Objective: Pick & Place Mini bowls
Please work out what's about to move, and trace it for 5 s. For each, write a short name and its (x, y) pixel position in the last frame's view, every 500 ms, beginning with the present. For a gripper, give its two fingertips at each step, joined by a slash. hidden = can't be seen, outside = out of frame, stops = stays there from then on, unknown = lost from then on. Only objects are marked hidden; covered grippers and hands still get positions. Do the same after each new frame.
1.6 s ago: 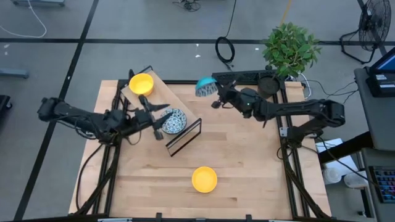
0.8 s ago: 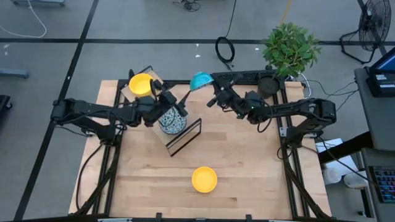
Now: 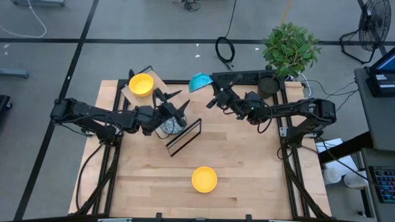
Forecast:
teal patterned bowl: (201, 83) (195, 83) (189, 84) (184, 85) (175, 83) (171, 101) (171, 111) (173, 116) (172, 118) stops
robot's left gripper: (183, 90)/(190, 99) (186, 86)/(192, 95) (184, 84)/(186, 86) (174, 78)/(175, 79) (166, 76)/(166, 76) (168, 88)/(168, 89) (166, 104)/(166, 105) (171, 110)/(171, 110) (166, 113)/(167, 114) (164, 110)/(166, 114) (164, 110)/(166, 116)
robot's right gripper: (210, 76)/(210, 76) (205, 84)/(205, 84) (206, 83)/(206, 83) (205, 88)/(209, 82) (215, 89)/(220, 83) (236, 90)/(242, 85) stops

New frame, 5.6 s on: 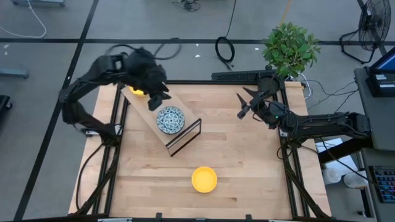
yellow bowl: (204, 179) (204, 179) (204, 179) (204, 179) (204, 179) (208, 180) (211, 182) (208, 167) (206, 135) (206, 96) (200, 70)
robot's left gripper: (170, 92)/(171, 98) (170, 98)/(170, 107) (162, 111)/(162, 120) (161, 124)/(159, 134) (161, 125)/(159, 133) (165, 127)/(163, 136) (169, 129)/(168, 137) (170, 129)/(168, 138) (171, 129)/(169, 137) (171, 120)/(171, 129) (160, 89)/(164, 94)
robot's right gripper: (237, 92)/(243, 87) (225, 121)/(227, 113) (214, 158)/(216, 150) (210, 169)/(213, 163) (212, 176)/(216, 170) (215, 174)/(218, 169) (216, 172)/(216, 171) (209, 164)/(209, 164) (212, 125)/(212, 125) (219, 86)/(219, 86) (207, 60)/(207, 60)

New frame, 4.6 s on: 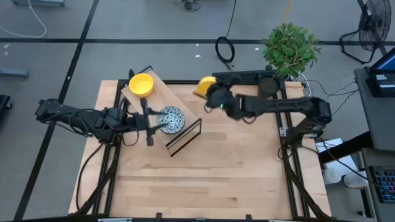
yellow bowl: (206, 88) (198, 66) (193, 66) (191, 69) (184, 72) (165, 65) (128, 50) (124, 52) (125, 60) (128, 69) (142, 81)
robot's left gripper: (170, 115)/(171, 123) (157, 82)/(162, 86) (173, 72)/(183, 83) (176, 68)/(186, 77) (176, 68)/(178, 70) (155, 56)/(156, 56) (115, 42)/(115, 42) (100, 44)/(100, 44) (114, 54)/(114, 54) (118, 65)/(118, 65) (132, 76)/(133, 76)
robot's right gripper: (217, 81)/(217, 81) (209, 59)/(209, 59) (204, 58)/(204, 58) (200, 61)/(200, 61) (197, 68)/(197, 67) (195, 75)/(200, 68) stops

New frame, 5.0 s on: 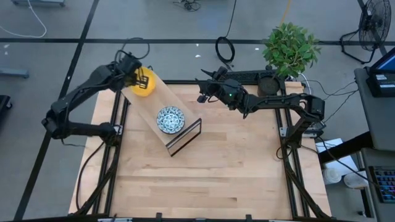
robot's left gripper: (132, 76)/(133, 76) (134, 80)/(137, 81) (136, 70)/(148, 74) (131, 70)/(135, 79) (129, 92)/(132, 105) (144, 105)/(145, 120) (147, 113)/(145, 130) (156, 116)/(155, 131) stops
robot's right gripper: (196, 77)/(202, 70) (196, 78)/(202, 70) (196, 78)/(202, 70) (219, 73)/(227, 67) (243, 90)/(252, 83) (242, 107)/(247, 100) (248, 117)/(251, 109) (247, 119)/(250, 112) stops

